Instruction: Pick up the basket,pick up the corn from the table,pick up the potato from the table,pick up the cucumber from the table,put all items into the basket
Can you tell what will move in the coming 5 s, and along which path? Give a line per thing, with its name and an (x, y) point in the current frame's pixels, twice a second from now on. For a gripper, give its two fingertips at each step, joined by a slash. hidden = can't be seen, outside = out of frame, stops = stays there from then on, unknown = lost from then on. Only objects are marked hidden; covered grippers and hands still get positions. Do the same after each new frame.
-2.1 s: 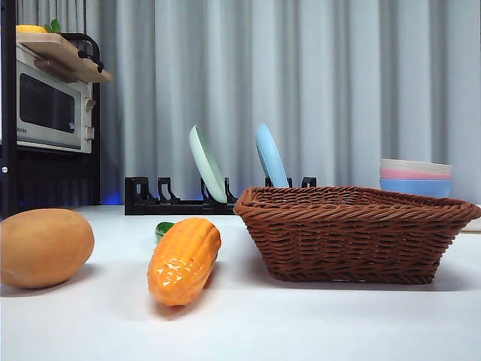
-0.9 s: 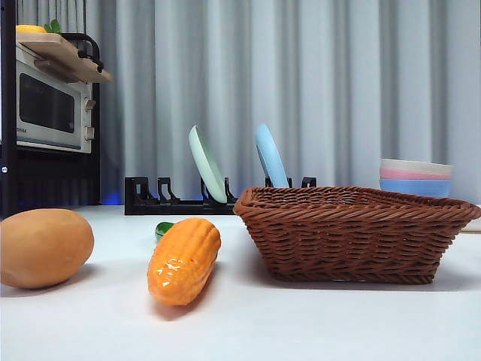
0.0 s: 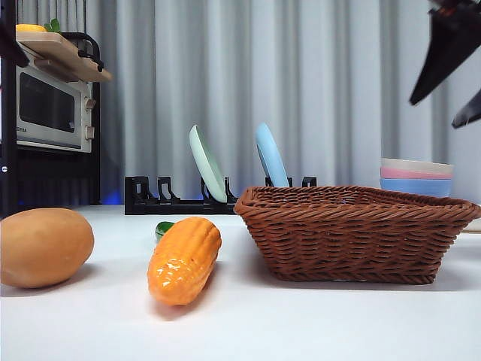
brown wicker basket: (355, 233) (355, 233) (372, 228) (384, 122) (399, 54) (397, 75) (386, 141) (357, 138) stops
green cucumber: (171, 232) (171, 232) (171, 232) (171, 232) (175, 232) (190, 182) (214, 7) (316, 80) hidden hidden hidden
orange-yellow corn cob: (184, 261) (184, 261) (184, 261) (184, 261) (180, 262) (172, 264) stops
left gripper: (0, 102)/(26, 64) (0, 90)/(44, 50) (12, 98)/(60, 57) (106, 188)/(155, 162) (151, 237)/(194, 227) (160, 184)/(189, 187) (174, 6)/(230, 9) (292, 78)/(325, 79) (260, 50)/(325, 19) outside (2, 170)/(72, 167)
right gripper: (412, 103)/(454, 126) (389, 178)/(435, 198) (394, 210)/(405, 213) (417, 99)/(425, 102) (454, 17)/(461, 22) (447, 40)/(455, 44) (418, 115)/(426, 118) (380, 104)/(389, 107) stops

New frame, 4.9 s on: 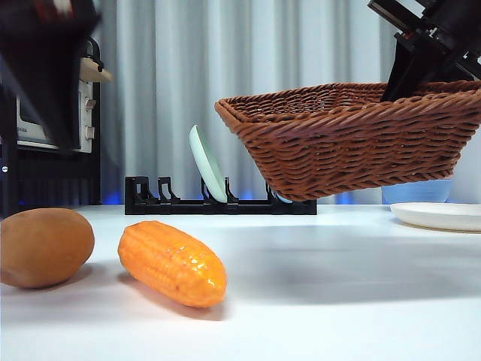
brown wicker basket: (359, 140) (359, 140) (357, 139) (341, 138) (306, 142) (299, 136) (340, 137) (374, 138) (376, 142) (376, 144) (375, 148)
tan potato: (44, 248) (43, 248) (33, 247) hidden (191, 107) (203, 104) (266, 113) (308, 117) (307, 120) (306, 123) (300, 128)
left gripper: (0, 154)/(69, 153) (11, 230)/(81, 223) (15, 263)/(81, 266) outside (167, 110)/(239, 90) (165, 87)/(238, 61) outside (90, 161)/(182, 143) (106, 249)/(195, 241) (125, 266)/(207, 261) outside
right gripper: (381, 105)/(389, 108) (381, 105)/(389, 108) (379, 104)/(387, 107) (364, 102)/(373, 105) (329, 99)/(339, 102) (324, 99)/(333, 102) (367, 105)/(376, 107) (403, 112)/(411, 115) (404, 113)/(412, 116) (403, 115)/(411, 118) (400, 117)/(409, 120)

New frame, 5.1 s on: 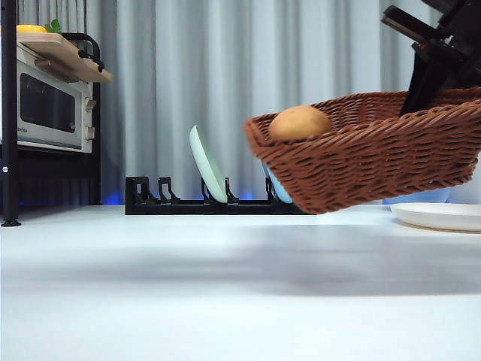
brown wicker basket: (374, 149) (351, 144) (326, 139) (301, 156) (315, 227) (319, 232) stops
tan potato: (299, 129) (266, 123) (245, 117) (242, 129) (261, 202) stops
orange-yellow corn cob: hidden (296, 49) (319, 118) (303, 137) (315, 211) (318, 217) stops
left gripper: outside (276, 59)/(327, 36) (267, 89)/(338, 43) outside outside outside outside outside outside outside outside
right gripper: (400, 117)/(408, 120) (375, 107)/(383, 110) (360, 103)/(369, 106) (346, 123)/(355, 126) (358, 162)/(374, 169) (367, 25)/(410, 54) outside outside outside outside outside

